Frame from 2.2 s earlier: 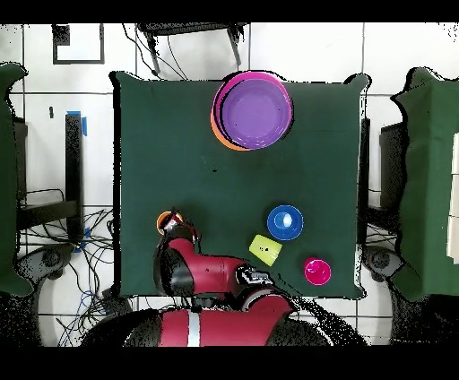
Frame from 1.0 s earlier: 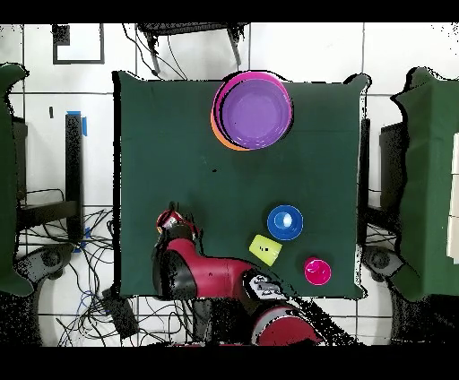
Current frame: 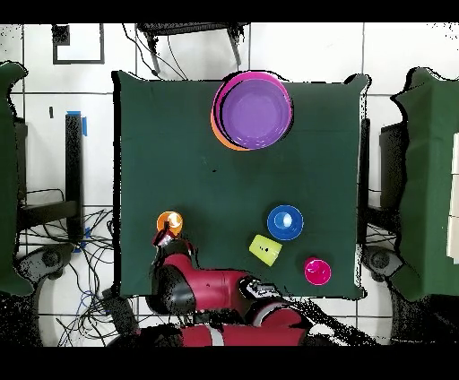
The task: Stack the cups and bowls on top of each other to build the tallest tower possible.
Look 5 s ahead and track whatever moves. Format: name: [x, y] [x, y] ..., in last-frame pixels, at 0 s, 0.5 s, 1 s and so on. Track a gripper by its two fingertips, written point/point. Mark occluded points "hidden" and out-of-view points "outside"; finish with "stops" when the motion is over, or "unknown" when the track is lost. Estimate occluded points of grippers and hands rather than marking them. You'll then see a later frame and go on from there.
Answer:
orange cup: [170, 224] [170, 224] [170, 224] [170, 226] [171, 235] [169, 231] [177, 219] [186, 206] [181, 202] [184, 178] [197, 144]
gripper: [171, 223]/[181, 230] [172, 226]/[182, 233] [176, 224]/[187, 231] [176, 231]/[186, 239] [175, 238]/[182, 243] [177, 237]/[178, 238] [186, 227]/[186, 227] [197, 216]/[197, 216] [193, 212]/[193, 212] [198, 188]/[198, 188] [208, 151]/[208, 151]

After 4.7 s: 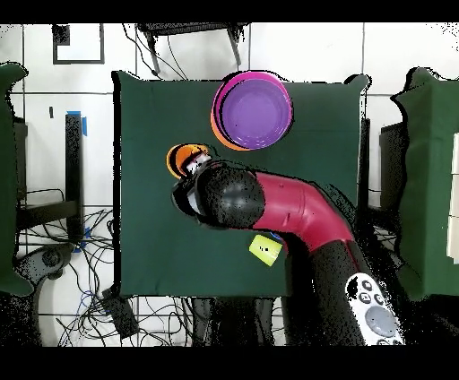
orange cup: [187, 161] [203, 132] [224, 117] [241, 123] [239, 125] [236, 119] [238, 110] [242, 111] [251, 114] [256, 115] [253, 117]
gripper: [202, 172]/[202, 172] [214, 137]/[214, 137] [242, 122]/[242, 122] [252, 132]/[252, 132] [244, 137]/[244, 137] [241, 130]/[241, 130] [245, 119]/[245, 119] [248, 118]/[248, 118] [258, 123]/[258, 123] stops

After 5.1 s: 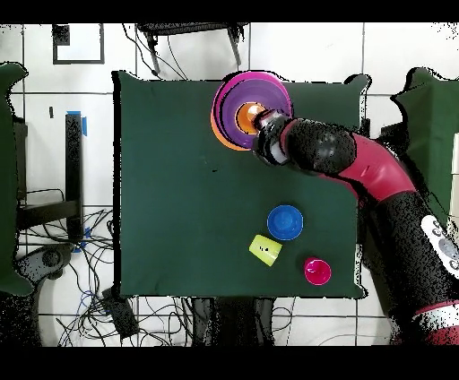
orange cup: [252, 118] [248, 124] [245, 126] [242, 127] [239, 127] [238, 127] [238, 126] [240, 123] stops
gripper: [258, 128]/[258, 128] [254, 134]/[254, 134] [253, 134]/[253, 134] [250, 135]/[250, 135] [245, 135]/[245, 135] [245, 134]/[245, 134] [246, 134]/[246, 134] [248, 131]/[248, 131] stops

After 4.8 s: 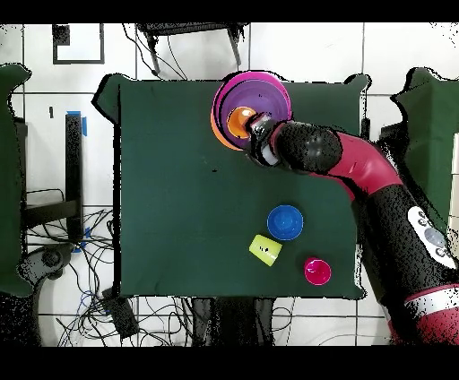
orange cup: [242, 123] [243, 123] [244, 125] [245, 128] [247, 128] [247, 127] [250, 128] [249, 131] [237, 129] stops
gripper: [251, 130]/[251, 130] [252, 130]/[252, 130] [252, 133]/[252, 133] [254, 136]/[254, 136] [250, 130]/[259, 142] [251, 129]/[260, 142] [265, 125]/[273, 138] [278, 130]/[285, 143] [281, 153]/[288, 166] [276, 170]/[283, 183] [268, 171]/[276, 184]

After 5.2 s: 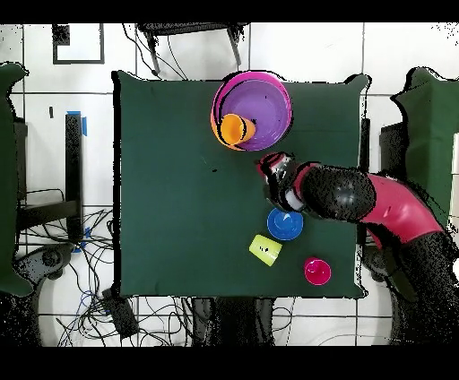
gripper: [262, 162]/[271, 174] [251, 131]/[260, 144] [250, 116]/[260, 130] [244, 114]/[254, 128] [224, 109]/[235, 123] [215, 110]/[226, 124] [216, 109]/[226, 123] [221, 102]/[230, 116] [227, 94]/[237, 108] [231, 96]/[241, 109] [234, 100]/[244, 114]

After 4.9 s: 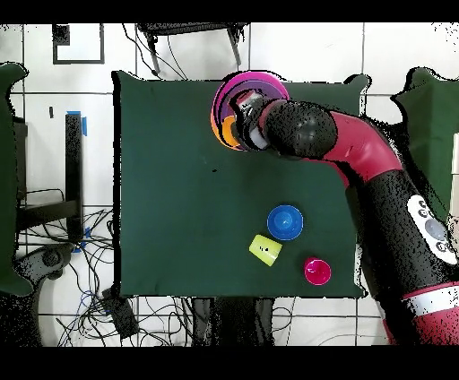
gripper: [234, 100]/[243, 113] [235, 100]/[244, 114] [235, 100]/[244, 114] [238, 100]/[247, 114] [242, 99]/[251, 113] [242, 99]/[251, 113] [263, 110]/[271, 124] [286, 138]/[293, 152] [280, 174]/[286, 187] [279, 196]/[285, 209] [282, 206]/[287, 217]

